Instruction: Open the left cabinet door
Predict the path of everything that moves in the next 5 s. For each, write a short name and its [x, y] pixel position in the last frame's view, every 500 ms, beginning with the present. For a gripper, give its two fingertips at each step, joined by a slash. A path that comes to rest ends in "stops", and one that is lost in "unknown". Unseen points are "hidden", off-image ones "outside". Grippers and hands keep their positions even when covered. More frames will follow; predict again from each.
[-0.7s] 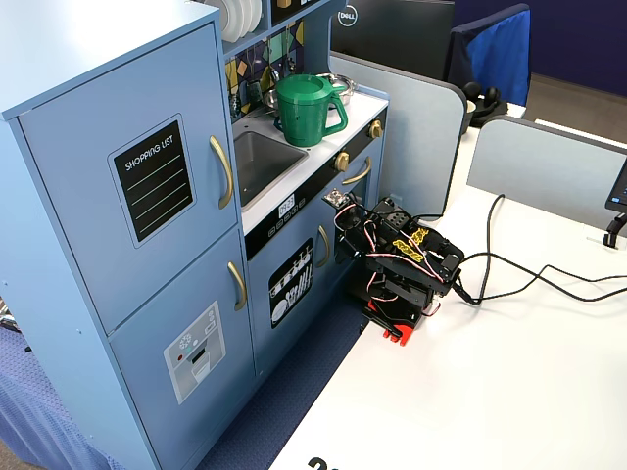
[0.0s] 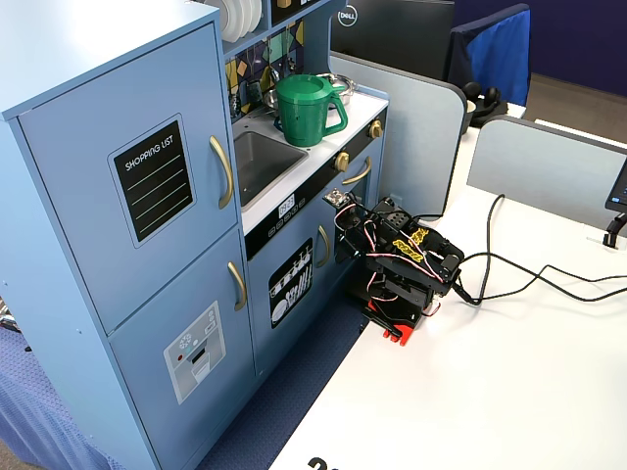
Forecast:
blue cabinet door with shopping list: [142, 171] [142, 171] [142, 171] [142, 171] [143, 172] [145, 173] [147, 174] [161, 180] stops
black robot gripper: [339, 260]/[337, 262] [325, 246]/[324, 248] [306, 228]/[305, 232] [277, 201]/[273, 211] [254, 179]/[248, 199] [239, 182]/[237, 202] [224, 185]/[226, 206] [243, 204]/[247, 229] [265, 199]/[266, 225] [264, 191]/[265, 214] [263, 183]/[263, 204]

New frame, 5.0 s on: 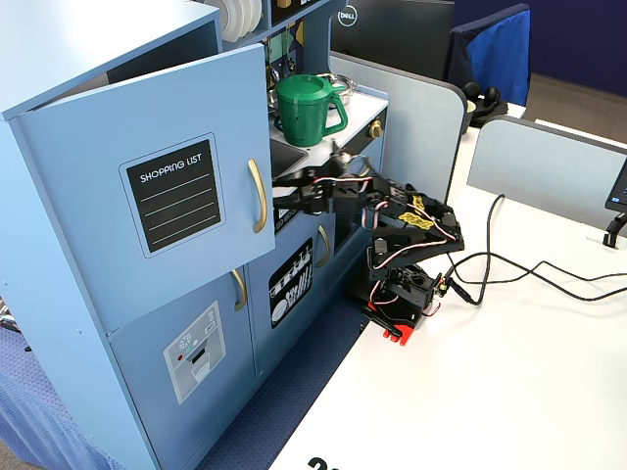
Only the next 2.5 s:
blue cabinet door with shopping list: [164, 182] [170, 189] [176, 200] [181, 210] stops
black robot gripper: [263, 183]/[263, 204] [258, 195]/[260, 218] [256, 207]/[260, 232] [259, 215]/[263, 239] [296, 234]/[296, 249] [336, 267]/[333, 272]

